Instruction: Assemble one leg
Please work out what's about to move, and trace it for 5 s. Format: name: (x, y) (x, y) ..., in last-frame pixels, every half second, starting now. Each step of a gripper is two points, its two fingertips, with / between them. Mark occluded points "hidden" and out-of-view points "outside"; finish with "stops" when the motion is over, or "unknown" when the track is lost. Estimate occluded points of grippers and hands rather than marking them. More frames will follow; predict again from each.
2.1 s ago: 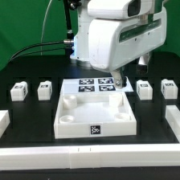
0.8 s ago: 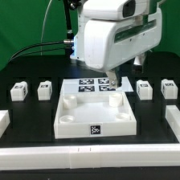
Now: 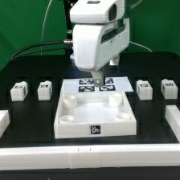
white square tabletop: (95, 115) (95, 115) (95, 115) (95, 115) (95, 115) (95, 115) (95, 114) (93, 113) (96, 114) (112, 117) (127, 121)
gripper: (101, 85)/(112, 74) (97, 89)/(101, 77) (95, 91)/(96, 78) (89, 90)/(90, 77) (82, 97)/(83, 83) (87, 102)/(87, 87) (86, 101)/(86, 91) (86, 97)/(86, 95) (86, 97)/(86, 95) (96, 99)/(96, 97) (112, 104)/(111, 102)

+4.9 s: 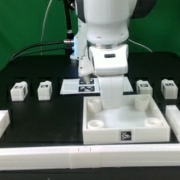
white square tabletop: (125, 120) (133, 126) (136, 127) stops
gripper: (109, 102)/(109, 100) (117, 109)/(116, 107) (120, 109)/(119, 107) (121, 116)/(117, 101) (121, 115)/(118, 99) (116, 92)/(116, 79) (112, 94)/(120, 81) (107, 90)/(130, 82) (128, 84)/(153, 80) (154, 80)/(178, 77) (161, 79)/outside

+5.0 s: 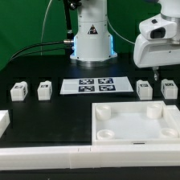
white table leg: (169, 89) (169, 89) (169, 89) (169, 89) (170, 89) (171, 89) (171, 89) (167, 82) (161, 66) (158, 66) (155, 66)
gripper: (161, 79)/outside (153, 76)/(177, 75) (156, 79)/(178, 77) (158, 84)/outside (160, 89)/outside (161, 89)/outside (166, 89)/(177, 88) (161, 80)/(172, 79) (156, 66)/(167, 65) (161, 71)/(172, 70) (154, 66)/(166, 65)

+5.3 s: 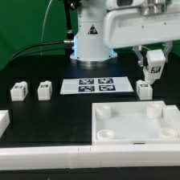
white table leg: (154, 66) (154, 66) (157, 69) (160, 84) (167, 84) (169, 92) (174, 98) (173, 103) (172, 108) (172, 112) (170, 115)
gripper: (146, 64)/(160, 63) (145, 64)/(159, 62) (149, 70)/(163, 68) (152, 82)/(166, 79) (158, 81)/(172, 79) (158, 88)/(172, 85) (166, 96)/outside (163, 104)/(178, 101) (163, 104)/(178, 102) (163, 110)/(178, 107) (161, 113)/(176, 110)

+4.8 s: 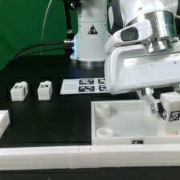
white table leg: (170, 115) (171, 115) (169, 114) (168, 114) (167, 113) (167, 113) (167, 113) (168, 112) (169, 112) (169, 113) (168, 114)
gripper: (161, 112)/(176, 110) (163, 112)/(177, 110) (154, 113)/outside (155, 113)/outside (152, 113)/outside (156, 110)/outside (156, 112)/outside (164, 111)/(178, 106) (162, 110)/(178, 107) (160, 107)/(178, 109) (164, 106)/(176, 112)

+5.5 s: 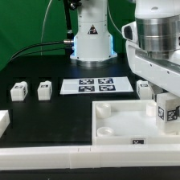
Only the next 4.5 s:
gripper: (162, 103)/outside (154, 106)/outside (150, 112)/outside (153, 114)/(178, 107) (159, 112)/(174, 109) (159, 110)/(177, 111) (163, 108)/(176, 113) (164, 108)/(175, 114) (155, 107)/outside (154, 109)/outside

